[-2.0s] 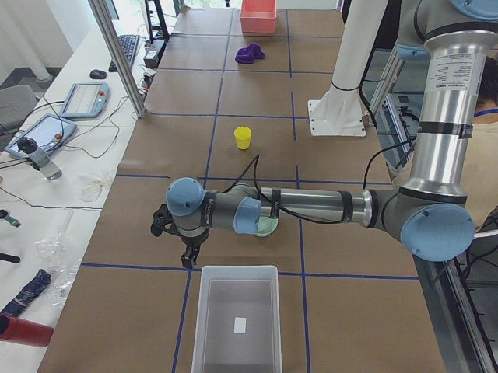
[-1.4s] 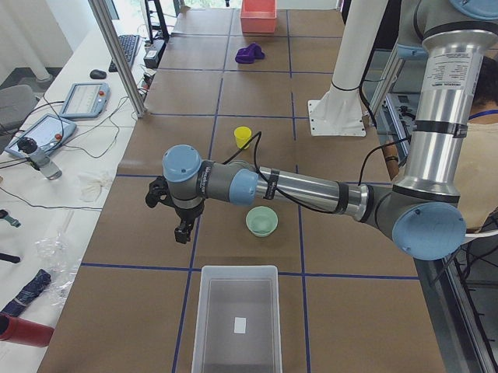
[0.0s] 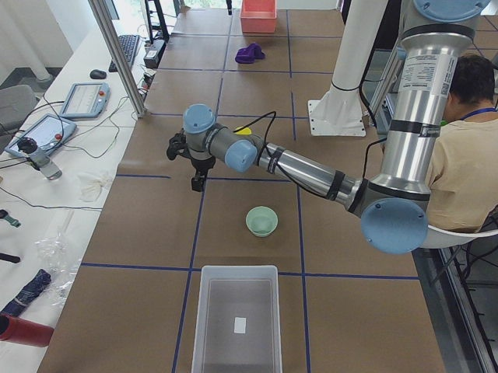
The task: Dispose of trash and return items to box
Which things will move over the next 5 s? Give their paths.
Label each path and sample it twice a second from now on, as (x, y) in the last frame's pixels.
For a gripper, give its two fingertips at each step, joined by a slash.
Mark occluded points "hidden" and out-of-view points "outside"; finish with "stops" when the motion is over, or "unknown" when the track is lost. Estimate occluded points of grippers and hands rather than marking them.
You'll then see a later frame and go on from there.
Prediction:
yellow cup: (243, 138) (243, 138) (243, 138) (243, 138) (243, 138) (242, 137) (240, 134) (238, 131) (222, 168) (209, 197) hidden
robot's left gripper: (210, 175)/(217, 155) (236, 144)/(238, 127) (248, 147)/(249, 131) (249, 148)/(249, 133) (247, 151)/(248, 136) (245, 152)/(245, 138) (244, 149)/(245, 144) (234, 138)/(235, 138) (211, 165)/(211, 164) (199, 234)/(200, 233) (216, 303)/(217, 302)

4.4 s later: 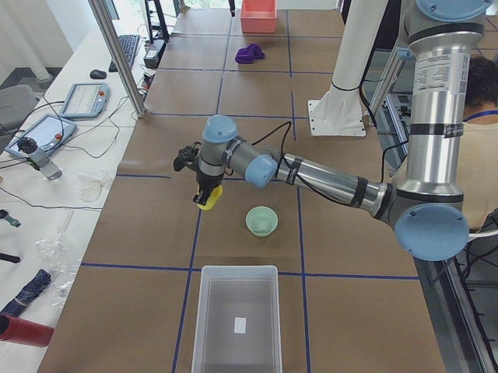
yellow cup: (209, 197) hidden hidden hidden hidden hidden (244, 297) stops
purple cloth: (250, 54) (250, 54) (250, 54) (250, 54) (250, 54) (250, 54) (250, 54) (250, 54) (250, 54) (249, 45) (248, 35)
robot's left gripper: (201, 215)/(202, 214) (210, 293)/(211, 292) (230, 310)/(230, 309) (239, 306)/(239, 305) (241, 308)/(242, 306) (237, 312)/(243, 297) (229, 303)/(242, 275) (219, 277)/(228, 248) (218, 263)/(226, 235) (218, 257)/(226, 230) (219, 253)/(227, 226)
robot's right gripper: (234, 18)/(233, 14) (234, 19)/(233, 14) (235, 19)/(233, 15) (235, 20)/(233, 16) (235, 21)/(233, 17) (235, 21)/(233, 17) (236, 23)/(235, 19) (247, 31)/(247, 26) (250, 45)/(250, 39) (252, 52)/(252, 47) (252, 44)/(252, 44)

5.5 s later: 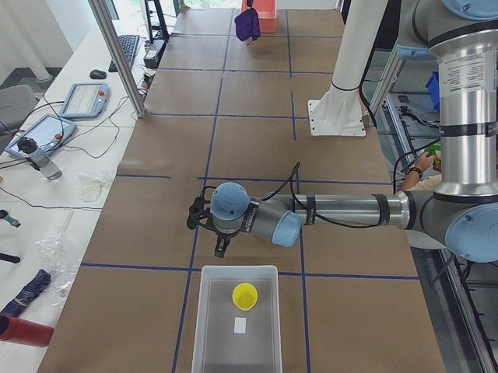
light green bowl: hidden hidden hidden (261, 221) (261, 221) (261, 221) (261, 221) (257, 225) (251, 229) hidden hidden
purple cloth: (247, 25) (252, 19) (256, 12) (259, 8) (260, 11) stops
robot's left gripper: (222, 249)/(230, 223) (222, 243)/(230, 218) (223, 234)/(228, 211) (241, 238)/(245, 215) (257, 244)/(262, 222) (263, 249)/(268, 229) (265, 244)/(268, 235) (265, 233)/(265, 232) (253, 223)/(253, 223) (230, 274)/(230, 273) (231, 339)/(231, 338)
robot's right gripper: (250, 10)/(250, 10) outside outside outside (249, 4)/outside (246, 5)/(245, 0) stops

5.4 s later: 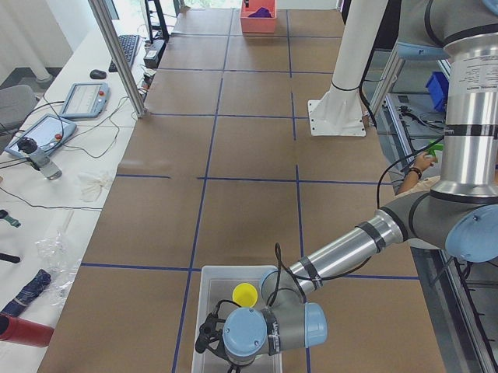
robot's left gripper: (238, 360)/(239, 359) (246, 370)/(247, 369) (239, 369)/(242, 357) (199, 312)/(214, 281) (208, 241)/(216, 211) (212, 244)/(219, 215) (213, 253)/(222, 227) (215, 253)/(225, 227) (217, 248)/(227, 222) (223, 247)/(232, 221) (223, 251)/(232, 225)
robot's right gripper: (248, 9)/(247, 5) (249, 11)/(248, 8) (249, 12)/(248, 9) (244, 10)/(243, 6) (237, 9)/(237, 4) (235, 12)/(235, 7) (239, 11)/(238, 6) (240, 12)/(240, 7) (241, 13)/(241, 8) stops

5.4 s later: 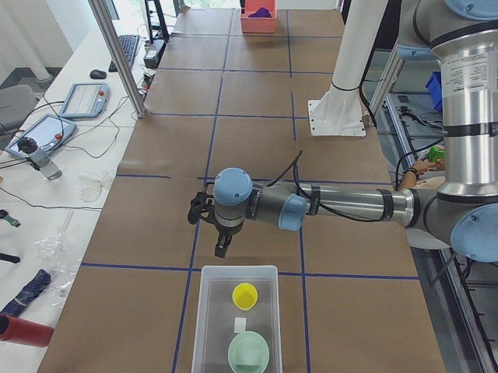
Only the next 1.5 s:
robot's left gripper: (221, 250)/(230, 225) (212, 251)/(222, 226) (213, 246)/(220, 220) (208, 239)/(217, 214)

